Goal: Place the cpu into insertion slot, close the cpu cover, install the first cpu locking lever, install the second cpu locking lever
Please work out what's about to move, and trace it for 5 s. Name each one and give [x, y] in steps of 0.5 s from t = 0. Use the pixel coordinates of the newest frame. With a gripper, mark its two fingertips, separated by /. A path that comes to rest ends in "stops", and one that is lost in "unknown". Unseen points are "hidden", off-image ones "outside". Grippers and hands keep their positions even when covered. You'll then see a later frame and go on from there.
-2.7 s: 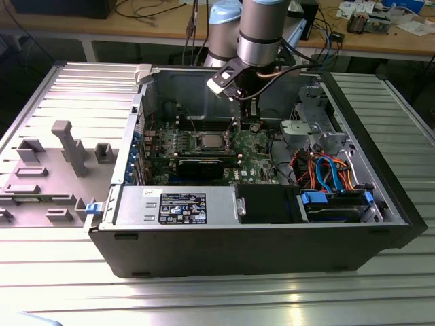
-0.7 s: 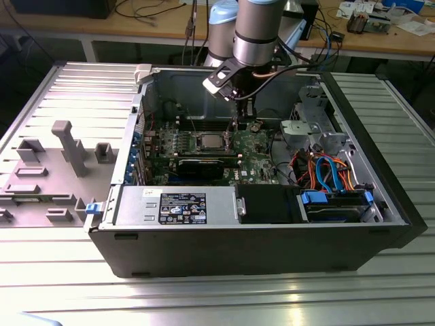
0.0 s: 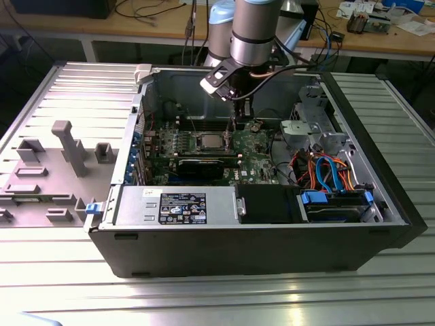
metal CPU socket cover: [230, 130] [229, 130] [229, 130] [228, 130] [228, 130] [225, 132] [213, 140] stops
gripper: [238, 137]/[238, 136] [237, 137]/[237, 136] [236, 137]/[236, 136] [235, 137]/[235, 137] [234, 137]/[234, 137] [234, 137]/[234, 137] [233, 137]/[233, 137] [232, 137]/[232, 137] [229, 137]/[229, 137] [222, 140]/[222, 140] [216, 142]/[216, 141]

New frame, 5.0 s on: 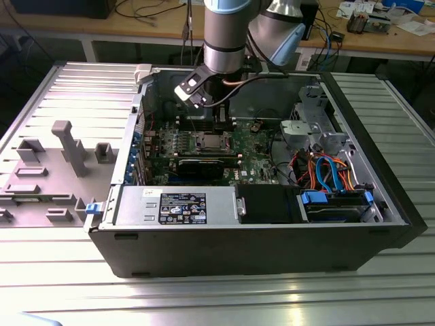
gripper: [216, 142]/[216, 141] [212, 143]/[212, 143] [209, 144]/[209, 144] [204, 145]/[204, 145] [202, 147]/[202, 147] [202, 148]/[202, 148] [202, 147]/[202, 147] [202, 147]/[202, 147] [207, 148]/[207, 147] [211, 148]/[211, 148] [211, 148]/[211, 148]

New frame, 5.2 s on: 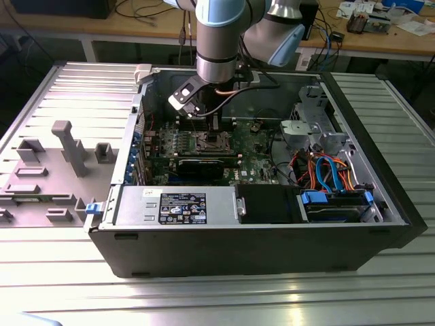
gripper: [211, 148]/[211, 148] [211, 148]/[211, 148] [211, 146]/[211, 146] [211, 146]/[211, 145] [211, 145]/[211, 144] [211, 144]/[211, 144] [211, 144]/[211, 144] [211, 143]/[211, 143] [211, 143]/[211, 142] [212, 133]/[212, 132] [212, 130]/[212, 130]

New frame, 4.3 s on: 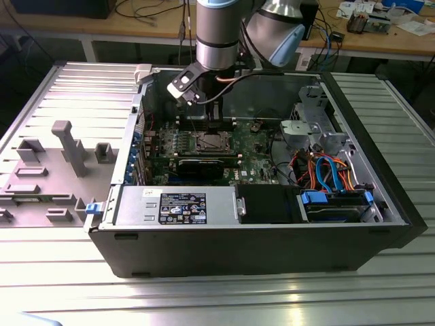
gripper: [211, 140]/[211, 140] [212, 130]/[212, 130] stops

